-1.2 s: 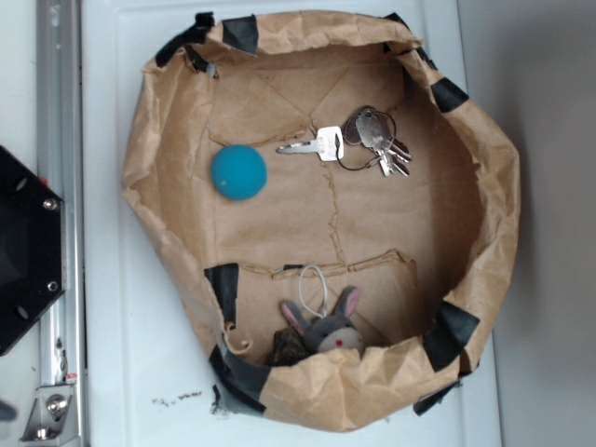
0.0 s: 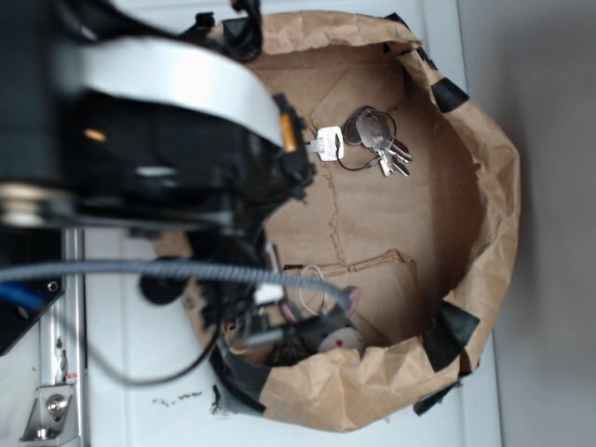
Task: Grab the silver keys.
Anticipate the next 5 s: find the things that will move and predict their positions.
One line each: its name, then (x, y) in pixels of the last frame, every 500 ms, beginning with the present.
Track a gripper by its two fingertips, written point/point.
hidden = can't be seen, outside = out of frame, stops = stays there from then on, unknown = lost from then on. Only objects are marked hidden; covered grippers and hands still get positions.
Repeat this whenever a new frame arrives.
black robot gripper: (242, 121)/(242, 233) (292, 124)/(295, 224) (328, 122)/(333, 213) (345, 114)/(349, 198) (361, 106)/(366, 183) (372, 115)/(376, 163) (368, 130)/(370, 150) (343, 131)/(346, 150) (315, 120)/(318, 139) (298, 100)/(302, 118) (282, 79)/(286, 98)

